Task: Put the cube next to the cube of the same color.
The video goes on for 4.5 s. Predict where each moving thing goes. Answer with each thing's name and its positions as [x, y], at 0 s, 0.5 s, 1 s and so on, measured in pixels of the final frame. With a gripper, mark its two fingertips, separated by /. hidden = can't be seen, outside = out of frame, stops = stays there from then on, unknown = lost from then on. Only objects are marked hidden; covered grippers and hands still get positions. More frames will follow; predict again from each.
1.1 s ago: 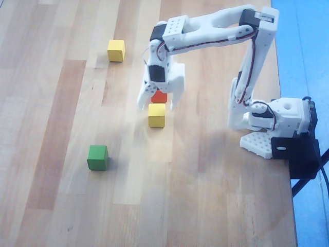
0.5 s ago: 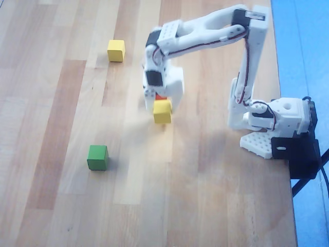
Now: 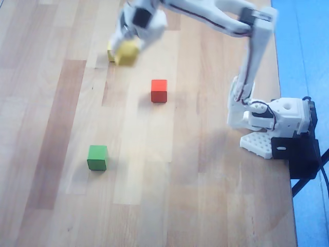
yellow cube: [127, 54] [120, 53] [116, 55] [116, 60] stops
white robot gripper: [113, 52]/[138, 51] [107, 52]/[130, 52] [105, 54]/[127, 55] [101, 57]/[127, 59] [96, 42]/[127, 50] [119, 51]/[138, 60] [150, 97]/[155, 101] [157, 104]/[162, 107] [165, 111]/[168, 114] [166, 112]/[170, 116]

